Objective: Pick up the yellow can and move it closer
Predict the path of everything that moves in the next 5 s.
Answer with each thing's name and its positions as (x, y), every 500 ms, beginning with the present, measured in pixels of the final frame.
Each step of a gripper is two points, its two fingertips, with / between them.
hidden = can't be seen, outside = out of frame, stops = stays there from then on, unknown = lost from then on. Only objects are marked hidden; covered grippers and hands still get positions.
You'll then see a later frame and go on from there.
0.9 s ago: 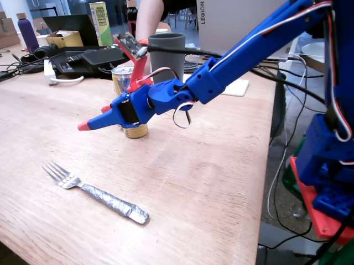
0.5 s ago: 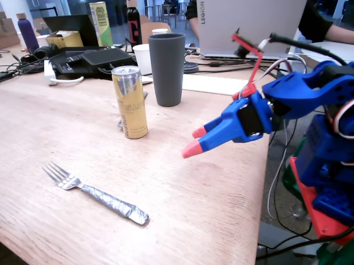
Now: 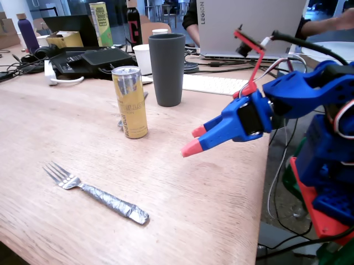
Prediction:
blue gripper with red tips: (183, 153)/(192, 134) (183, 152)/(194, 132) (169, 128)/(191, 117) (152, 112)/(178, 104) (139, 113)/(162, 101) (152, 120)/(163, 102) (154, 125)/(155, 102) (140, 120)/(144, 96) (132, 111)/(141, 89) (127, 105)/(141, 84) (114, 98)/(138, 84)

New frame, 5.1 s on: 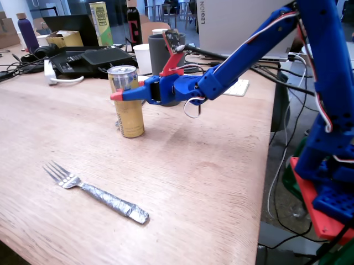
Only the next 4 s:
yellow Red Bull can: (127, 102) (128, 100) (125, 103) (118, 107) (116, 107) (127, 107) (144, 102) (169, 94) (188, 87)
blue gripper with red tips: (111, 97)/(137, 84) (113, 98)/(136, 86) (98, 102)/(121, 88) (88, 100)/(110, 88) (91, 100)/(111, 88) (101, 100)/(121, 88) (117, 93)/(135, 81) (141, 83)/(157, 72) (160, 75)/(174, 66)

